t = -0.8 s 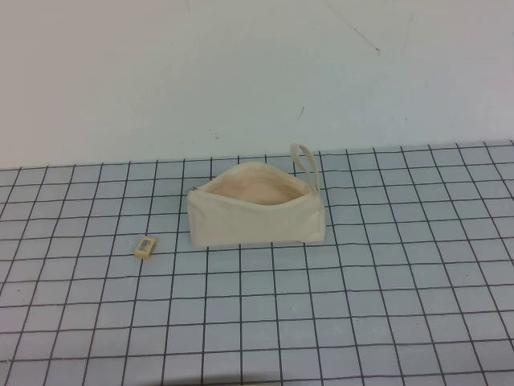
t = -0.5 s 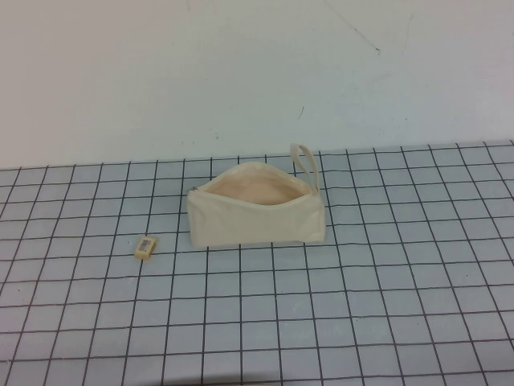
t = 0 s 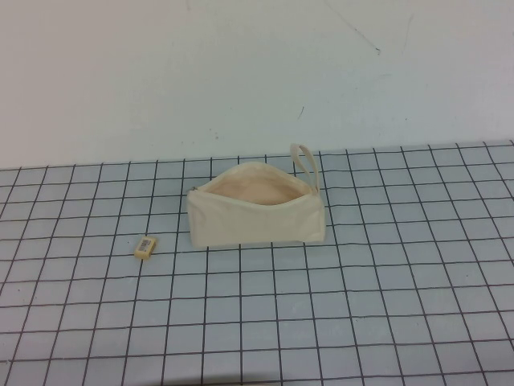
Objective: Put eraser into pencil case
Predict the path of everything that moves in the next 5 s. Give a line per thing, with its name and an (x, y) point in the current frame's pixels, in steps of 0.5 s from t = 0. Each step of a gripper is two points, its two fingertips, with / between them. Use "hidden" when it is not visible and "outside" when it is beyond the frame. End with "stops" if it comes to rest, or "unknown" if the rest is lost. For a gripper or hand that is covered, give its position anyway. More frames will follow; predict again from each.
small yellow eraser: (145, 247) (145, 247) (145, 247) (145, 247) (145, 247) (145, 247) (143, 246) (176, 188) (226, 141) (249, 158) hidden
robot's left gripper: outside outside outside outside (93, 188)/(93, 188) (128, 236)/(140, 236) (142, 246)/(164, 246) (136, 201)/(148, 202) (259, 147)/(271, 150) (217, 119)/(224, 121) outside

